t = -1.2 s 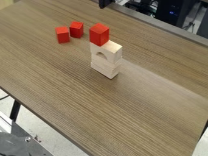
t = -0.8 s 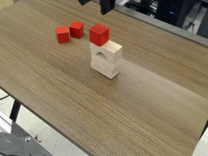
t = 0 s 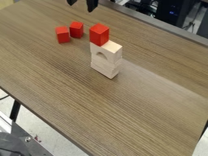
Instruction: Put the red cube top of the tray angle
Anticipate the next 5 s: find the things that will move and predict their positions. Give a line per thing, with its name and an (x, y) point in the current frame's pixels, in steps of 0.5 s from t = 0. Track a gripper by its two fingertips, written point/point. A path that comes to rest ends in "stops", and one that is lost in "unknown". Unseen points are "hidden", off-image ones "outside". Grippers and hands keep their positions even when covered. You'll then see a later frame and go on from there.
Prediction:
red cube: (76, 30) (76, 30) (76, 30) (76, 30) (77, 30) (77, 24) (79, 12) (86, 1) (99, 7) (108, 18) (111, 28)
black gripper: (71, 5)/(90, 12) (68, 11)/(86, 19) (67, 17)/(86, 24) (68, 22)/(86, 29) (69, 26)/(84, 31) (69, 20)/(82, 24) (69, 13)/(82, 17) outside outside (97, 11)/(111, 20) (101, 22)/(116, 31)

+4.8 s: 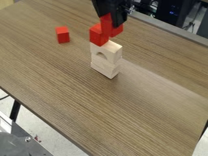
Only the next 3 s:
red cube: (111, 25) (110, 32) (109, 34) (110, 34) (111, 36) (114, 39) (115, 41)
black gripper: (102, 18)/(116, 27) (100, 26)/(115, 35) (98, 28)/(113, 37) (99, 29)/(115, 38) (101, 31)/(117, 40) (101, 31)/(121, 42) (101, 32)/(123, 43)

